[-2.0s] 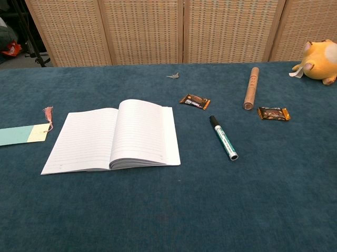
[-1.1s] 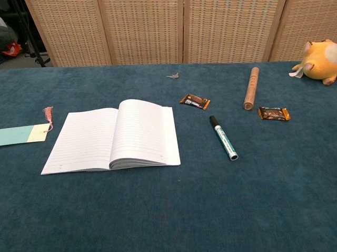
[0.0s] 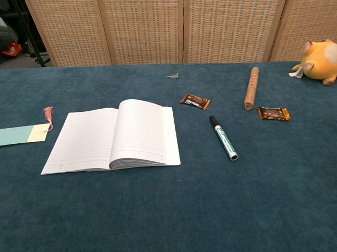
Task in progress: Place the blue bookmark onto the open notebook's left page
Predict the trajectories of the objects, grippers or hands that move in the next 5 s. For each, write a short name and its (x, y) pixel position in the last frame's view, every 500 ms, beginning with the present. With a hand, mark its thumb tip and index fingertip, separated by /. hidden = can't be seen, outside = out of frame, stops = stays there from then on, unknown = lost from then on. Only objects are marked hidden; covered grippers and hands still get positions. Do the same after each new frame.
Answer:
five-fingered robot hand: outside outside outside outside (0, 145)/(2, 118) (0, 145)/(3, 119) (0, 146)/(6, 122) (0, 148)/(9, 125) (0, 148)/(10, 126) (0, 147)/(11, 126) (0, 146)/(13, 127)

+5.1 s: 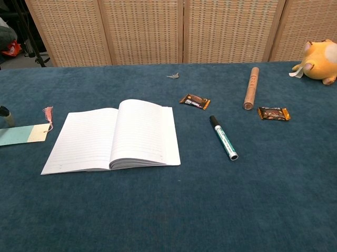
blue bookmark with pink tassel: (13, 135) (13, 135) (13, 135) (13, 129) (19, 112) (34, 97) (53, 92) (62, 90) (63, 92) (71, 98) (78, 108)
five-fingered robot hand: (0, 146)/(13, 127) (0, 145)/(13, 127) (0, 145)/(12, 127) (0, 139)/(13, 121) (4, 122)/(21, 104) (17, 107)/(40, 88) (36, 101)/(63, 82) (46, 98)/(76, 80) (47, 98)/(80, 83) (54, 101)/(88, 88) (59, 109)/(93, 97)

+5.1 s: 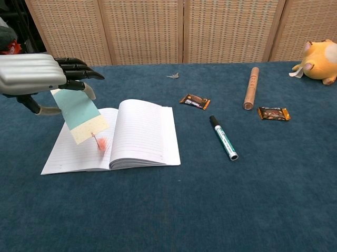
blue bookmark with pink tassel: (79, 110) (85, 116) (86, 122) (86, 128) (86, 130) (90, 137) stops
five-fingered robot hand: (60, 111)/(94, 99) (68, 115)/(102, 106) (69, 119)/(103, 111) (68, 123)/(102, 116) (67, 122)/(102, 116) (70, 120)/(102, 112) (71, 120)/(91, 110) (58, 115)/(86, 88) (39, 124)/(77, 82) (27, 142)/(69, 97) (32, 149)/(74, 109)

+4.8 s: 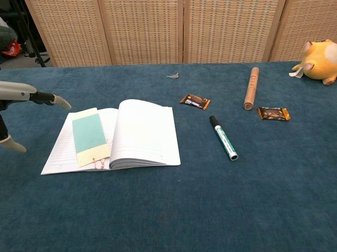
five-fingered robot hand: (26, 151)/(70, 108) (41, 146)/(80, 109) (37, 156)/(77, 122) (36, 153)/(74, 120) (43, 153)/(79, 121) (45, 155)/(81, 124) (49, 155)/(84, 125) (48, 151)/(82, 120) (48, 150)/(81, 121) (55, 150)/(86, 121) (61, 148)/(90, 118)

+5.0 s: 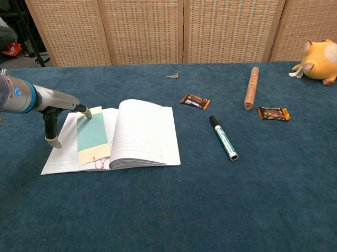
blue bookmark with pink tassel: (92, 135) (93, 135) (93, 135) (93, 135) (93, 135) (93, 135) (93, 135) (95, 137) (99, 138) stops
five-fingered robot hand: (61, 148)/(90, 118) (67, 146)/(96, 117) (71, 144)/(100, 114) (53, 137)/(84, 108) (51, 140)/(80, 112) (57, 143)/(85, 114) (62, 144)/(89, 117) (70, 147)/(97, 119) (78, 149)/(107, 120) (85, 148)/(113, 120) (87, 111)/(113, 80)

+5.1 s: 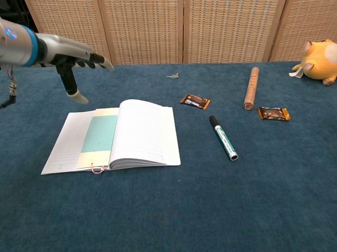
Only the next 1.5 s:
five-fingered robot hand: (87, 102)/(113, 70) (57, 86)/(84, 49) outside outside

